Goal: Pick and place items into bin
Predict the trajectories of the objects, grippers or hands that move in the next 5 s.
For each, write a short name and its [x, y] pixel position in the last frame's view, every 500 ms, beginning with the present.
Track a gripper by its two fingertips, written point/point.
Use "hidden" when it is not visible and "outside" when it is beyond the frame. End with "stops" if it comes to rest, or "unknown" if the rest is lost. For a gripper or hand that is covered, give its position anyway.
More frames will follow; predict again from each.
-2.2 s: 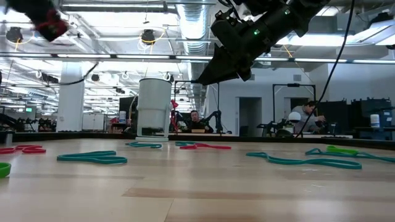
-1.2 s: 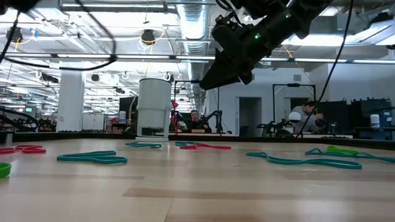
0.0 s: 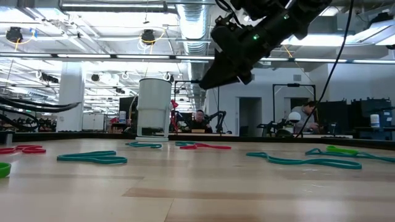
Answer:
robot's left gripper: outside outside outside [50, 63]/[48, 63] [62, 34]/[61, 33] [49, 116]/[49, 115] [27, 145]/[26, 145] [34, 143]/[33, 143] [37, 145]/[36, 145] [38, 143]/[37, 143] [37, 152]/[34, 154]

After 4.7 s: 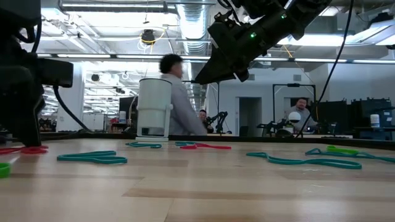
robot's left gripper: [36, 150]/[34, 150] [40, 139]/[39, 139] [32, 32]/[32, 32] outside outside outside outside outside outside [105, 18]/[106, 19] [106, 34]/[108, 34]
robot's right gripper: [196, 81]/[199, 82] [197, 81]/[199, 83] [197, 81]/[199, 83] [197, 82]/[200, 84] [197, 82]/[200, 84] [197, 82]/[200, 84] [197, 82]/[200, 84] [195, 79]/[198, 81] [206, 114]/[209, 115] [197, 146]/[200, 145] [201, 147]/[201, 147]

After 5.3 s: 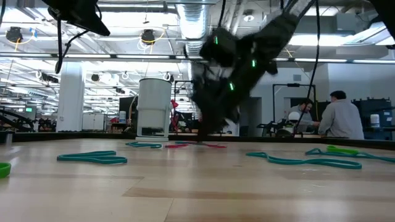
red rubber band: [196, 145] [135, 55] hidden hidden hidden hidden hidden hidden hidden hidden hidden
robot's left gripper: [107, 34]/[109, 34] [106, 24]/[109, 25] [105, 29]/[108, 31] [106, 37]/[108, 39] [106, 37]/[108, 39] [106, 41]/[109, 42] [107, 43]/[109, 44] [117, 32]/[118, 32] [118, 13]/[119, 11] [125, 74]/[123, 74] [145, 126]/[142, 127]
robot's right gripper: [194, 138]/[194, 138] [126, 13]/[126, 13] outside outside outside outside outside outside outside [244, 59]/[243, 64] [228, 52]/[226, 57]

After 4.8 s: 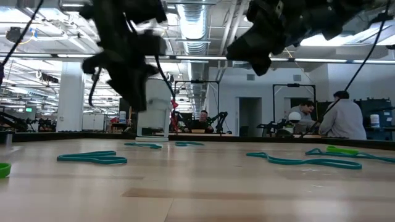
teal rubber band: [143, 146] [143, 146] [143, 139] [143, 134] hidden hidden hidden hidden hidden hidden hidden
robot's left gripper: [144, 110]/[141, 111] [153, 139]/[150, 139] [148, 147]/[147, 147] [93, 77]/[93, 77] outside outside outside outside [34, 25]/[25, 14] [103, 19]/[104, 15] [105, 22]/[106, 18]
robot's right gripper: [227, 50]/[226, 56] [227, 51]/[226, 57] [227, 51]/[226, 57] [227, 51]/[226, 57] [227, 52]/[226, 57] [229, 55]/[228, 60] [226, 61]/[225, 65] [219, 74]/[219, 77] [185, 115]/[188, 116] [185, 134]/[188, 134] [191, 141]/[195, 141]

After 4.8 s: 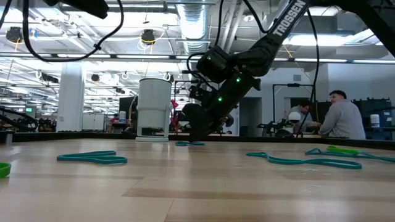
teal rubber band: [189, 144] [189, 144] [182, 133] [174, 123] [165, 96] [165, 85] [163, 84] [159, 84] [159, 87] [155, 92] hidden
robot's left gripper: [106, 17]/[106, 13] [105, 30]/[107, 26] [111, 26]/[114, 22] [122, 43]/[127, 41] [132, 78]/[136, 81] [150, 72]/[154, 75] [157, 72]/[161, 74] [159, 79]/[162, 81] [160, 83]/[160, 83] [155, 84]/[155, 84] [40, 18]/[40, 18]
robot's right gripper: [190, 139]/[193, 139] [188, 141]/[192, 141] [189, 145]/[193, 145] [185, 137]/[186, 137] [168, 69]/[168, 69] [166, 74]/[166, 74] [167, 75]/[167, 75] [161, 66]/[161, 66] [161, 67]/[162, 68] [167, 77]/[169, 79] [181, 96]/[183, 97]

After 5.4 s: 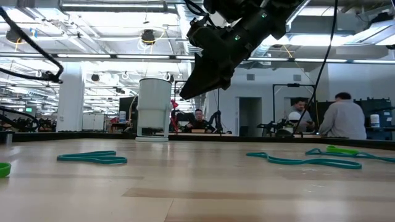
robot's left gripper: outside outside outside outside outside outside outside outside outside outside [86, 9]/[85, 9]
robot's right gripper: [181, 96]/[183, 97] [181, 95]/[183, 97] [180, 94]/[182, 96] [180, 94]/[182, 96] [180, 94]/[182, 96] [180, 94]/[182, 96] [180, 94]/[182, 96] [180, 94]/[182, 96] [180, 94]/[182, 96] [173, 97]/[174, 99] [93, 110]/[98, 112]

